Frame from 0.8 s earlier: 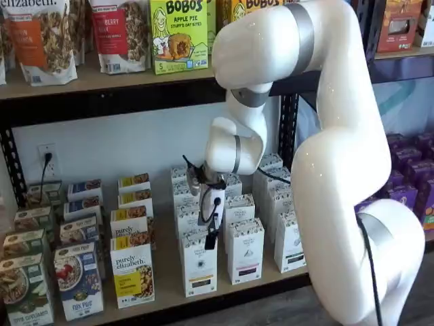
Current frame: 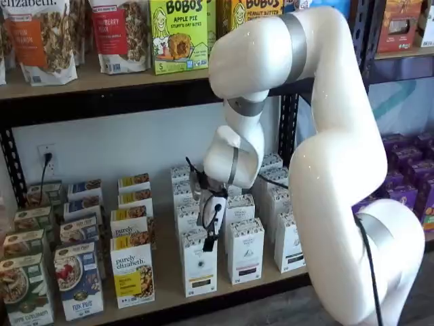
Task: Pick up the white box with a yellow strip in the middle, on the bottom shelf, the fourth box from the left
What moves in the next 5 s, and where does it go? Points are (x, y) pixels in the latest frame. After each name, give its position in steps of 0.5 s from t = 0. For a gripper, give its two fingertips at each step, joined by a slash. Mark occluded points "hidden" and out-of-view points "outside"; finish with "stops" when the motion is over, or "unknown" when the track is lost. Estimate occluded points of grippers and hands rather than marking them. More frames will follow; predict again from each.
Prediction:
gripper: (208, 249)/(201, 226) (205, 250)/(200, 227) (204, 247)/(198, 225) (204, 247)/(198, 226) (205, 249)/(199, 228) (204, 253)/(198, 233) (203, 257)/(197, 236) (202, 257)/(198, 239) (202, 256)/(198, 241) stops

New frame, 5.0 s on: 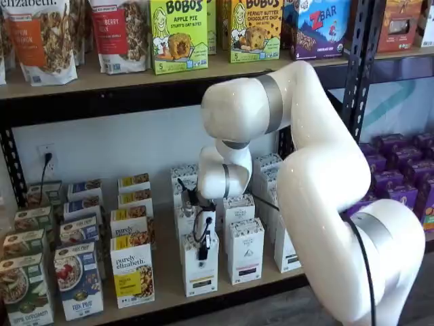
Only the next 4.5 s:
white box with yellow strip: (200, 264) (199, 265) (198, 272) (199, 276) (203, 279) (209, 276) (212, 265) (215, 254) (220, 240) (223, 232)
gripper: (202, 255)/(199, 243) (202, 255)/(198, 243) (201, 261)/(197, 249) (202, 267)/(198, 253) (207, 269)/(203, 255) (212, 265)/(208, 250) (216, 255)/(211, 239) (219, 242)/(214, 227) (223, 225)/(218, 210) unknown

